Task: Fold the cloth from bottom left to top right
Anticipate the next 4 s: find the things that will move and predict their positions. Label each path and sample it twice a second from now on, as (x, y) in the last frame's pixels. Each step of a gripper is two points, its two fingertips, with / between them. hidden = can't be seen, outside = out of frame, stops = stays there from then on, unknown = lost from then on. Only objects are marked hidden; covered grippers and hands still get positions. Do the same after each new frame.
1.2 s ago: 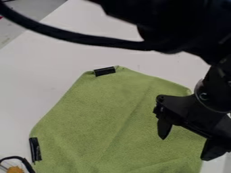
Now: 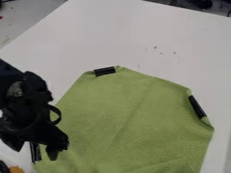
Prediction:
green cloth with black taped corners: (122, 131) (122, 130) (123, 130) (123, 128) (112, 120) (109, 116) (122, 118) (137, 122) (152, 126)
black robot gripper: (18, 151)/(53, 160) (23, 147)/(49, 154) (29, 143)/(45, 148) (35, 136)/(42, 138) (31, 108)/(36, 110) (44, 83)/(50, 84) (88, 88)/(99, 91) (136, 100)/(154, 106) (184, 112)/(210, 121)

